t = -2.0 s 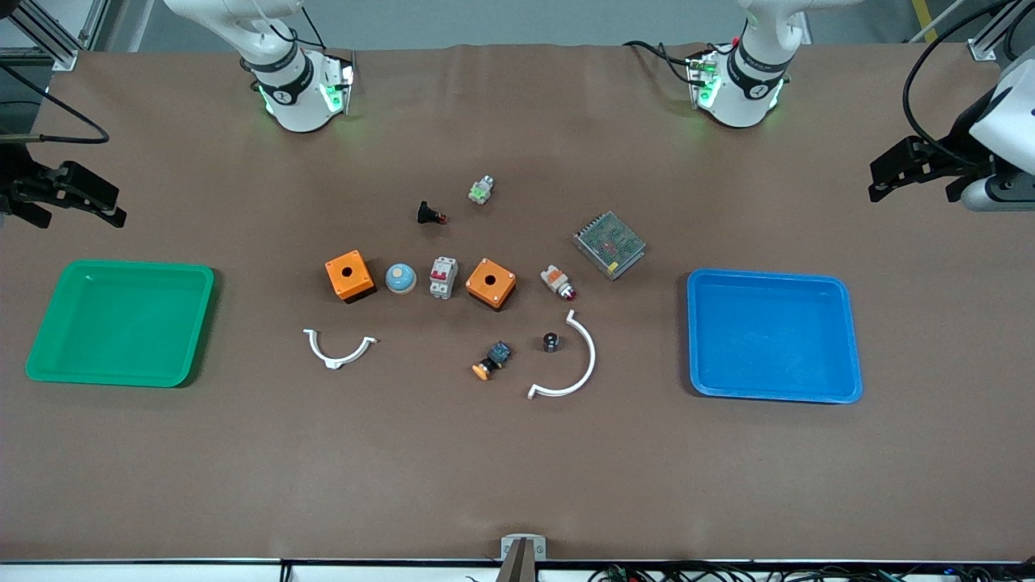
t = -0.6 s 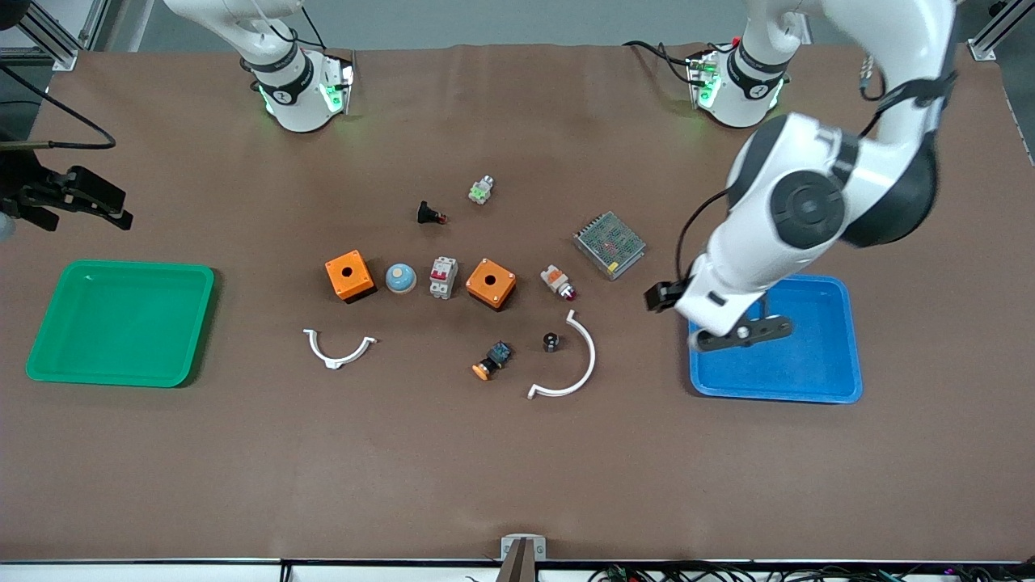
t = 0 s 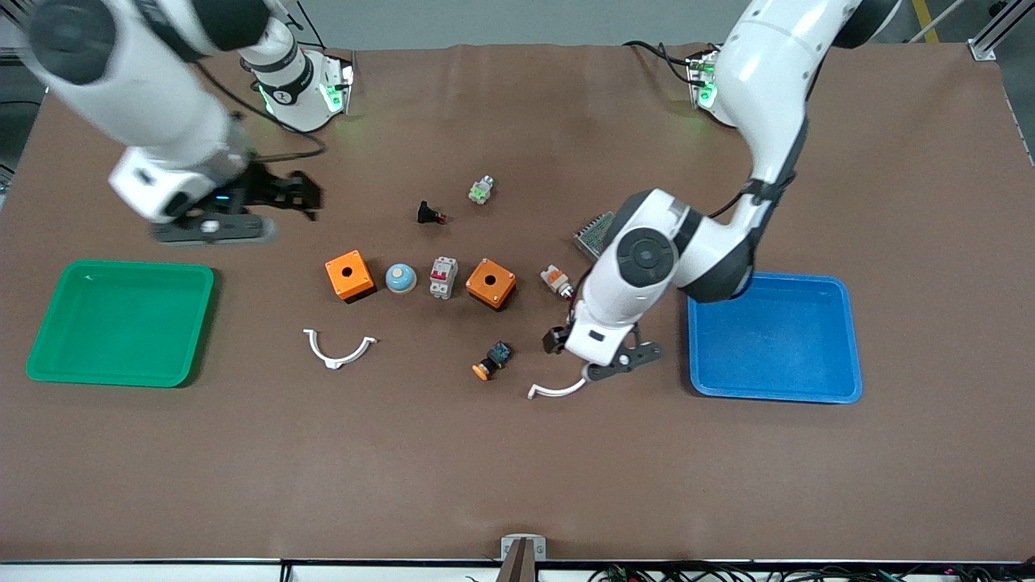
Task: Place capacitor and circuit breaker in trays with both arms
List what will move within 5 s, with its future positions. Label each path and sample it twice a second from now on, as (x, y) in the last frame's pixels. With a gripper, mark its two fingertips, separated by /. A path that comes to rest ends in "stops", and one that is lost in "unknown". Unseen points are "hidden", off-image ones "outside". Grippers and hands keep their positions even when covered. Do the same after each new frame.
small black cylindrical capacitor: (550, 341) hidden hidden hidden hidden hidden hidden hidden hidden (755, 343) (754, 336)
white and red circuit breaker: (443, 276) (443, 276) (443, 276) (443, 276) (443, 276) (443, 276) (443, 276) (441, 277) (406, 279) (308, 281) (164, 294)
robot's left gripper: (560, 349)/(603, 334) (537, 342)/(566, 332) (540, 339)/(564, 329) (546, 337)/(559, 331) (547, 338)/(560, 333) (546, 340)/(559, 335) (559, 351)/(572, 345) (643, 376)/(656, 369) (745, 369)/(759, 362) (757, 342)/(770, 335) (756, 333)/(768, 326)
robot's right gripper: (249, 218)/(311, 215) (369, 233)/(420, 234) (397, 255)/(442, 258) (406, 267)/(449, 270) (417, 271)/(458, 276) (425, 276)/(454, 280) (429, 277)/(450, 280) (431, 277)/(448, 279) (407, 269)/(426, 272) (295, 279)/(317, 283) (133, 299)/(156, 299)

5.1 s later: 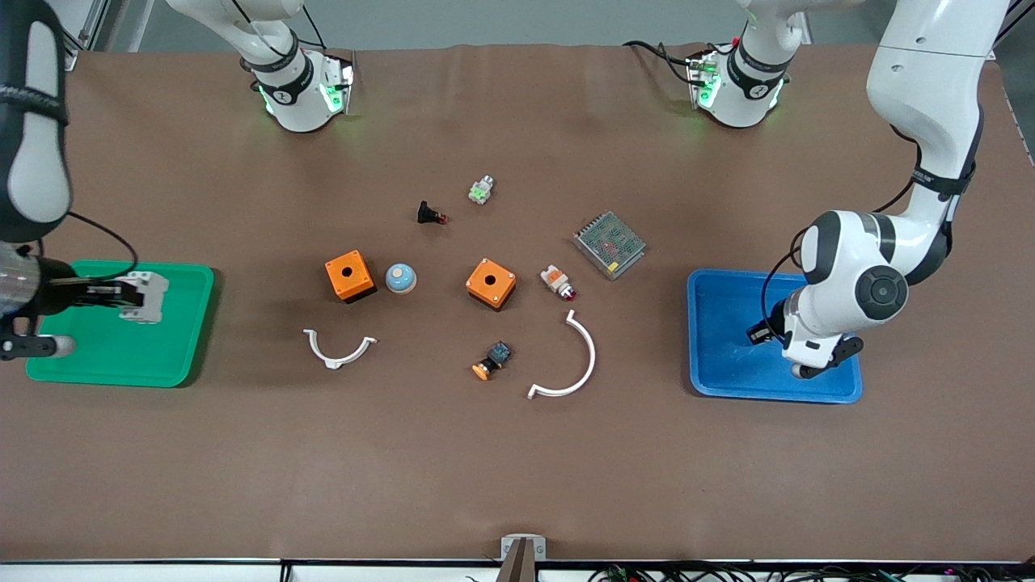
white and red circuit breaker: (144, 296) (125, 326) (110, 327) (107, 327) (116, 328) (126, 330) stops
robot's left gripper: (754, 332)/(766, 325) (748, 333)/(771, 321) (755, 355)/(793, 335) (828, 352)/(881, 339) (914, 295)/(984, 286) (922, 218)/(1000, 209) (908, 184)/(985, 176) (902, 194)/(978, 187) (889, 204)/(963, 198) (891, 206)/(966, 199) (876, 211)/(946, 205)
robot's right gripper: (119, 301)/(142, 300) (99, 332)/(120, 330) (85, 332)/(105, 330) (85, 333)/(104, 333) (104, 332)/(122, 331) (87, 330)/(126, 328) (67, 305)/(119, 306) (65, 265)/(126, 264) (52, 231)/(117, 234) (50, 231)/(115, 235) (37, 231)/(104, 235)

